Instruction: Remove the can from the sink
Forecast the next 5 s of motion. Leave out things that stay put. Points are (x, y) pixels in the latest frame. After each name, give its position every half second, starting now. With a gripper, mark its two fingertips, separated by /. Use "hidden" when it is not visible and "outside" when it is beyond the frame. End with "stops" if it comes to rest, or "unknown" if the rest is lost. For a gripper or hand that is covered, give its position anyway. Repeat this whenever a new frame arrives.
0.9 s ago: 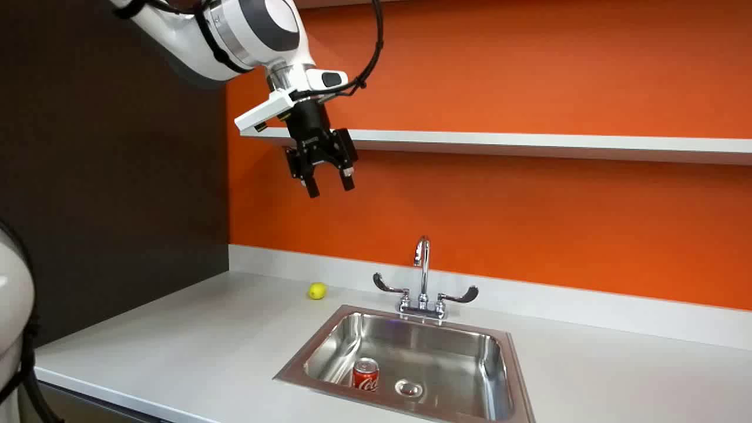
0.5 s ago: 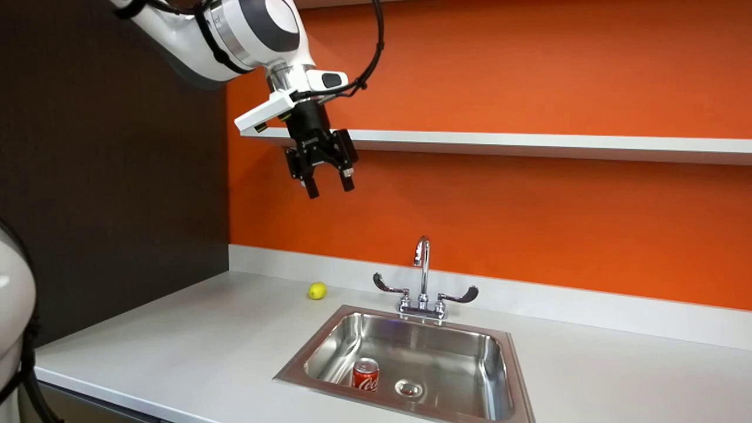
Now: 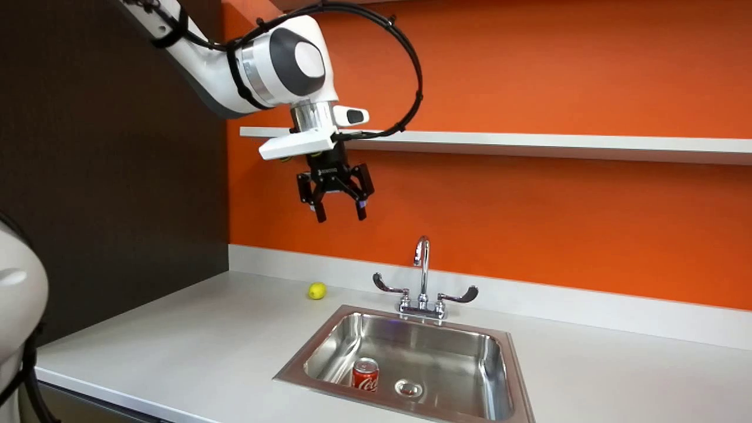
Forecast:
gripper: (363, 219)/(325, 222) (357, 262)/(319, 261) (356, 292)/(319, 288) (356, 316)/(322, 308) (358, 337)/(326, 326) (363, 352)/(332, 339) (367, 366)/(337, 351) (373, 375)/(344, 359) (375, 380)/(346, 364) (374, 382)/(351, 370) (373, 382)/(354, 371)

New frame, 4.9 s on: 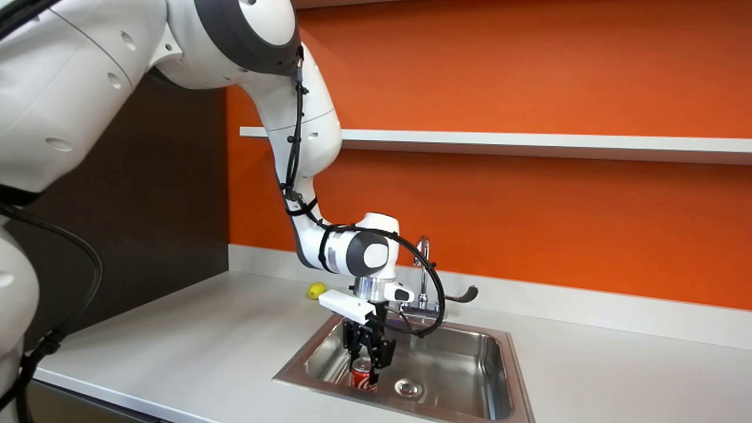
red Coca-Cola can: (364, 382) (374, 369) (376, 343) (364, 311) (341, 296) (316, 291) (292, 298) (275, 309) (269, 318) stops
gripper: (373, 382)/(354, 372) (382, 367)/(363, 357) (385, 337)/(365, 330) (373, 301)/(352, 298) (351, 284)/(331, 283) (324, 279)/(303, 279) (299, 285)/(278, 285) (285, 298)/(264, 297) (277, 308)/(256, 307) (281, 306)/(250, 305) (285, 295)/(253, 294)

